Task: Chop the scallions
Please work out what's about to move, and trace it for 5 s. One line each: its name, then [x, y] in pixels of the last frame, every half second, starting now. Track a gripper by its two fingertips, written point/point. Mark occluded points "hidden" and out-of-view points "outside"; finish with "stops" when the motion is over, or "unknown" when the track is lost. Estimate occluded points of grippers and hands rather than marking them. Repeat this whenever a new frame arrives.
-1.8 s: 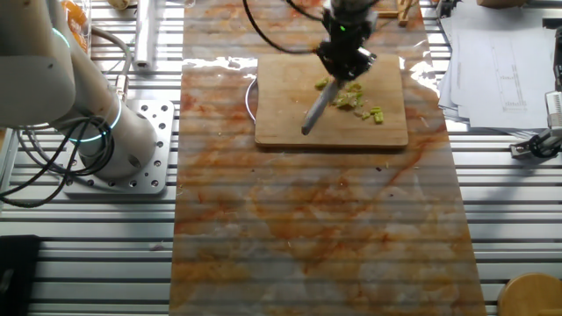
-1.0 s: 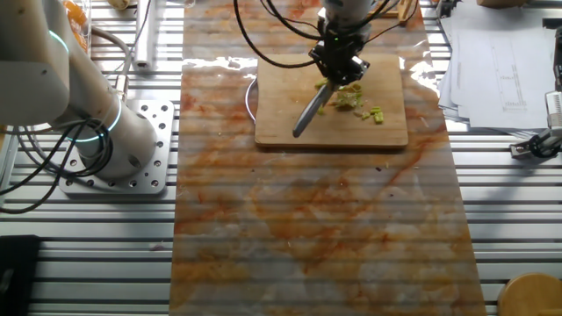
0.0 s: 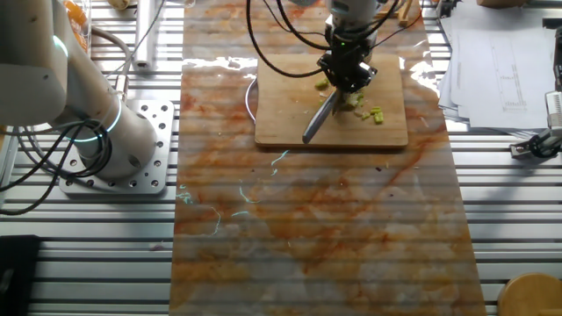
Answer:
steel cleaver: [341, 94] [340, 94] [343, 91] [342, 91] [338, 93] [340, 96] [343, 99] [334, 91] [329, 86] [327, 82] [327, 80]
gripper: [341, 97]/[342, 97] [344, 100]/[344, 101] [344, 88]/[344, 88] [345, 91]/[346, 91] [337, 92]/[337, 93] [342, 100]/[342, 101] [342, 105]/[343, 105] [336, 90]/[336, 91] [325, 81]/[326, 81] stops

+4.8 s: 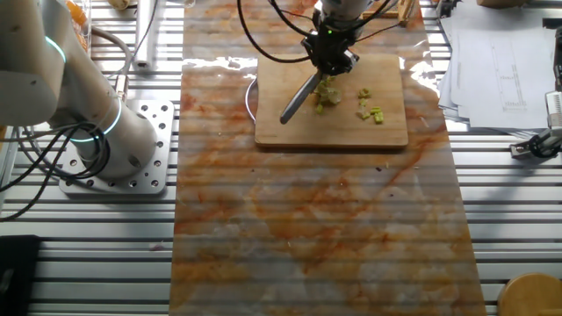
steel cleaver: [325, 79] [330, 81] [335, 83] [339, 86] [340, 88] [341, 91] [341, 93] [344, 96] [347, 95] stops
gripper: [322, 78]/[323, 78] [325, 82]/[325, 83] [330, 86]/[330, 87] [338, 80]/[339, 80] [340, 85]/[341, 86] [343, 97]/[344, 97] [341, 99]/[341, 99] [342, 96]/[343, 96] [345, 102]/[345, 102] [350, 96]/[351, 96] [351, 92]/[352, 92]

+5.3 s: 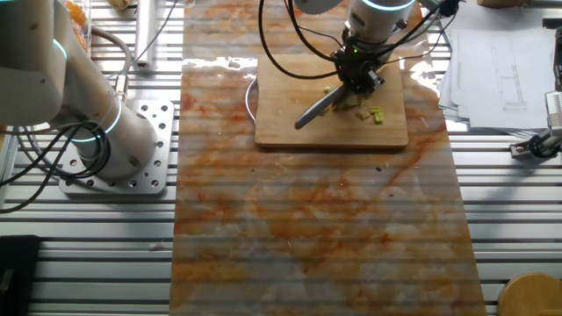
steel cleaver: [348, 90] [343, 93] [332, 98] [323, 97] [324, 99] [330, 102] [344, 103] [349, 103] [348, 103] [342, 103] [336, 95]
gripper: [348, 93]/[348, 94] [341, 97]/[342, 98] [333, 100]/[334, 100] [324, 98]/[324, 99] [325, 100]/[326, 100] [333, 103]/[333, 103] [345, 105]/[345, 105] [349, 105]/[350, 106] [349, 106]/[349, 106] [343, 103]/[344, 104] [337, 94]/[337, 94]

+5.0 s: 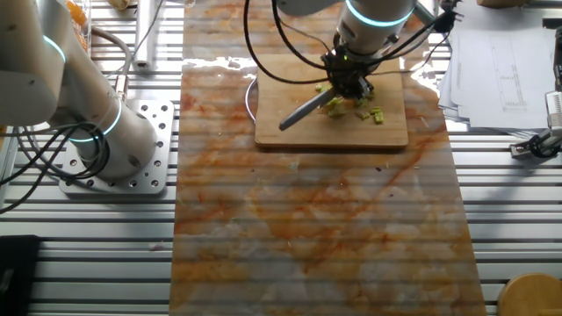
steel cleaver: [336, 95] [335, 95] [333, 94] [333, 90] [333, 90] [334, 93] [333, 91] [329, 85] [329, 81] [339, 81] [342, 81]
gripper: [337, 94]/[337, 94] [335, 95]/[336, 95] [335, 99]/[335, 100] [335, 91]/[336, 92] [333, 93]/[333, 93] [335, 97]/[336, 97] [333, 85]/[333, 86] [329, 84]/[329, 84] [331, 84]/[331, 84] [339, 84]/[339, 84] [343, 84]/[343, 85]

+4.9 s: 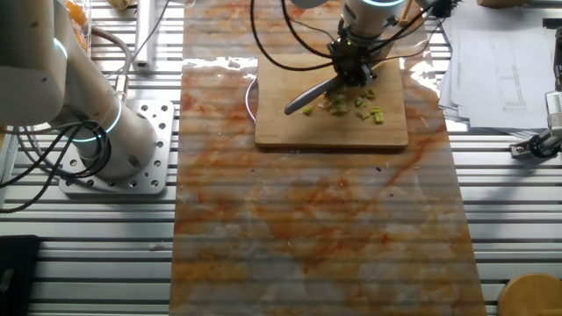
steel cleaver: [342, 82] [346, 77] [364, 80] [370, 86] [369, 87] [367, 83] [354, 88] [346, 99] [348, 96] [353, 90] [348, 89]
gripper: [342, 85]/[343, 85] [345, 81]/[345, 81] [363, 83]/[363, 84] [369, 89]/[370, 89] [370, 91]/[370, 91] [365, 83]/[366, 84] [350, 91]/[350, 92] [347, 102]/[348, 103] [356, 96]/[357, 97] [355, 90]/[355, 90] [346, 91]/[346, 91]

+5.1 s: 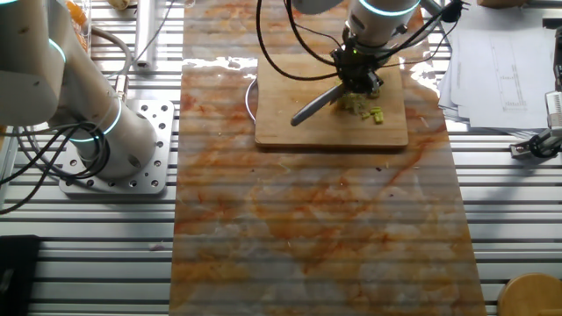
steel cleaver: [347, 90] [358, 86] [356, 80] [347, 76] [349, 76] [350, 77] [348, 78] [342, 72] [356, 52] hidden hidden
gripper: [347, 92]/[347, 92] [359, 89]/[360, 89] [358, 84]/[358, 84] [339, 80]/[340, 80] [343, 84]/[344, 84] [355, 80]/[355, 80] [345, 83]/[346, 83] [338, 83]/[339, 83] [352, 70]/[352, 70] [370, 31]/[370, 31] outside

